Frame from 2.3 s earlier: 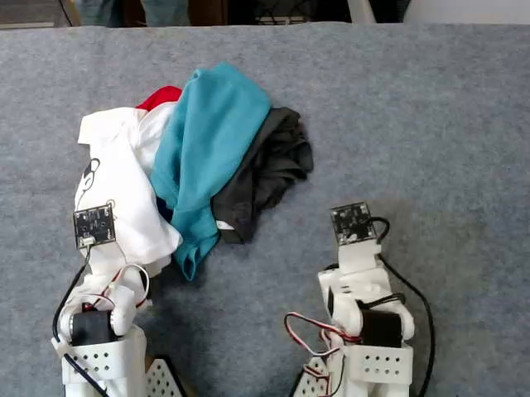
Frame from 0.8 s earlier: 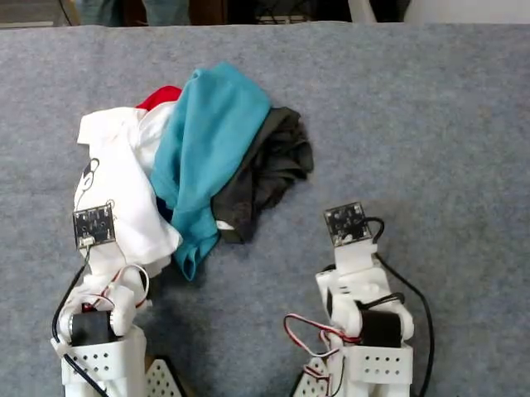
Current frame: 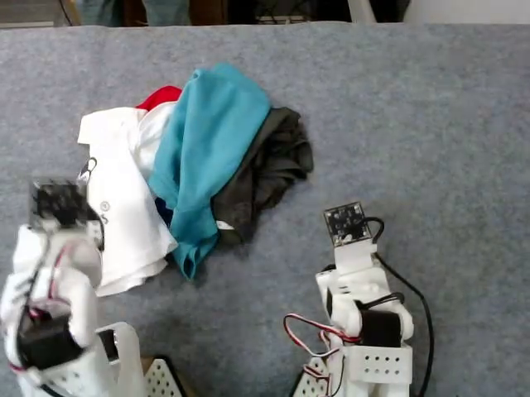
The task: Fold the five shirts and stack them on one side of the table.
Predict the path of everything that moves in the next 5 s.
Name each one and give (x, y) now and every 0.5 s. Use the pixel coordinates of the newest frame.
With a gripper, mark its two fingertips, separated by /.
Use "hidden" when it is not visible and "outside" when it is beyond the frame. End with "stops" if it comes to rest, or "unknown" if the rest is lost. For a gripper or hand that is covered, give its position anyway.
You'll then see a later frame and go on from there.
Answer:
white printed shirt: (128, 197) (94, 200) (60, 203) (4, 285) (50, 296) stops
teal shirt: (205, 154) (205, 154) (205, 154) (205, 154) (205, 154) (205, 154) (196, 152) (145, 139) (43, 172) (41, 174) (39, 176)
dark olive shirt: (250, 164) (250, 164) (250, 164) (250, 164) (250, 164) (250, 164) (248, 164) (247, 164) (247, 164) (246, 163) (232, 161)
left gripper: (76, 230)/(84, 230) outside outside outside (51, 233)/(98, 237) (112, 182)/(170, 185) (133, 166)/(159, 169) (70, 147)/(78, 145) outside outside (145, 134)/(163, 135)

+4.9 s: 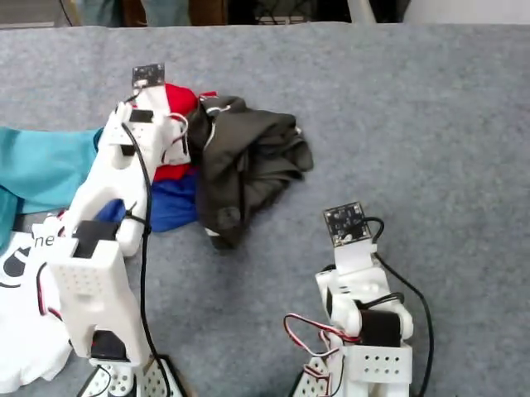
white printed shirt: (50, 296) (50, 296) (50, 296) (50, 296) (50, 296) (50, 296) (50, 296) (50, 296) (51, 297) (110, 267) (184, 228)
teal shirt: (40, 175) (37, 177) (35, 179) (34, 181) (27, 190) (20, 201) (17, 205) stops
red shirt: (166, 132) (112, 116) (63, 129) (15, 143) hidden hidden hidden hidden hidden hidden hidden
dark olive shirt: (246, 163) (174, 156) (149, 166) (125, 176) (82, 172) (34, 164) (19, 166) stops
royal blue shirt: (172, 184) (166, 178) (177, 172) (188, 167) (150, 152) (98, 136) (78, 130) stops
left gripper: (164, 139)/(184, 141) (70, 114)/(78, 111) (113, 122)/(132, 121) (155, 129)/(186, 130) outside outside outside (33, 241)/(76, 232) (68, 253)/(89, 250) (161, 212)/(173, 212) (267, 156)/(273, 160)

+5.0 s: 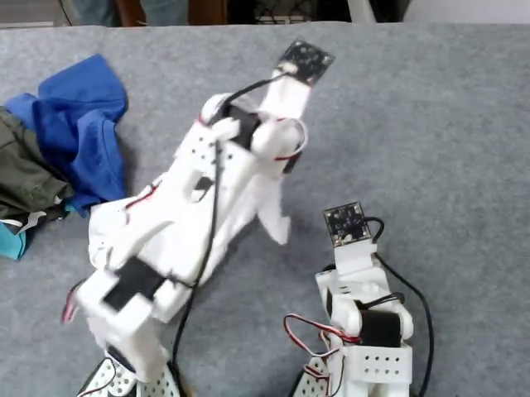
white printed shirt: (184, 228) (190, 230) (197, 232) (197, 232) (197, 232) (198, 236) (200, 230) (203, 215) (196, 228) (194, 234) (194, 234)
left gripper: (267, 156)/(273, 160) (193, 163)/(217, 169) (120, 170)/(161, 178) (144, 211)/(172, 219) (160, 238)/(176, 245) (161, 244)/(171, 249) (157, 234)/(165, 238) (136, 210)/(149, 211) (73, 225)/(105, 221) (28, 255)/(68, 251) (48, 255)/(88, 256)
right gripper: (343, 259)/(351, 256) (343, 259)/(351, 256) (343, 259)/(351, 256) (343, 259)/(351, 256) (343, 259)/(351, 256) (343, 259)/(351, 256) (343, 259)/(351, 256) (340, 259)/(349, 256) (325, 258)/(336, 253) (325, 240)/(352, 217) (300, 211)/(331, 186)

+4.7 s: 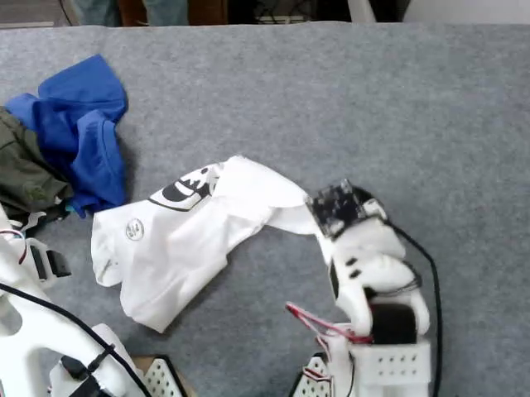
white printed shirt: (194, 234) (194, 234) (237, 232) (280, 230) (305, 232) (302, 239) (296, 239) (279, 237) (274, 234) (280, 234) (277, 242)
left gripper: (26, 266)/(66, 266) (62, 248)/(103, 250) (108, 216)/(148, 219) (155, 185)/(193, 188) (188, 194)/(220, 205) (199, 251)/(216, 270) (190, 232)/(197, 235) (171, 150)/(179, 151) (172, 94)/(188, 94) (176, 96)/(205, 96) (141, 139)/(174, 141)
right gripper: (333, 227)/(366, 194) (277, 200)/(308, 180) (327, 215)/(349, 202) (377, 231)/(390, 224) (399, 264)/(409, 259) (375, 293)/(393, 283) (338, 219)/(364, 205) (298, 232)/(319, 219) (283, 237)/(305, 221) (294, 204)/(324, 183) (270, 173)/(296, 154)

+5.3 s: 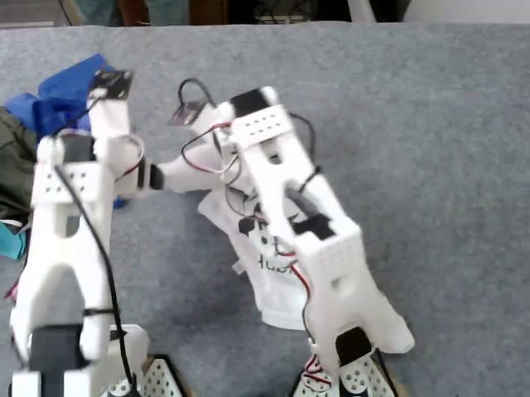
white printed shirt: (277, 246) (297, 216) (357, 207) (376, 205) (377, 205) (377, 205) (377, 206) (378, 210) (381, 215) stops
left gripper: (126, 175)/(161, 179) (118, 186)/(154, 189) (188, 208)/(220, 221) (278, 216)/(302, 236) (343, 258)/(352, 271) (332, 217)/(347, 233) (301, 175)/(322, 193) (294, 174)/(314, 188) (311, 181)/(327, 197) (300, 188)/(312, 202) (305, 189)/(319, 204)
right gripper: (238, 187)/(257, 170) (303, 147)/(312, 142) (415, 163)/(422, 159) (482, 196)/(501, 187) (508, 229)/(526, 220) (471, 211)/(494, 200) (418, 209)/(444, 198) (396, 242)/(416, 232) (410, 255)/(426, 246) (407, 260)/(421, 252) (407, 259)/(421, 251)

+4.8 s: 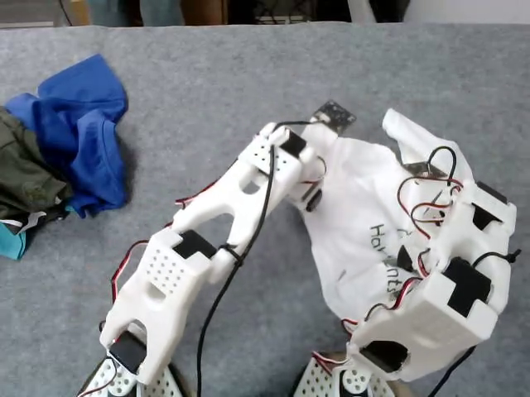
white printed shirt: (381, 215) (381, 215) (381, 215) (375, 213) (369, 212) (308, 208) (233, 209) (231, 218) (249, 221) (257, 228) (244, 229)
left gripper: (301, 187)/(316, 202) (311, 192)/(325, 207) (316, 200)/(323, 207) (299, 191)/(306, 196) (282, 181)/(288, 185) (190, 175)/(197, 177) (84, 198)/(92, 197) (82, 224)/(89, 222) (95, 216)/(102, 215) (94, 214)/(102, 214) (72, 236)/(79, 237)
right gripper: (407, 259)/(421, 251) (407, 259)/(421, 251) (407, 259)/(421, 251) (410, 251)/(429, 241) (413, 243)/(437, 231) (410, 216)/(437, 203) (357, 185)/(385, 168) (319, 202)/(341, 187) (375, 232)/(385, 226) (412, 230)/(433, 215) (330, 190)/(355, 173)

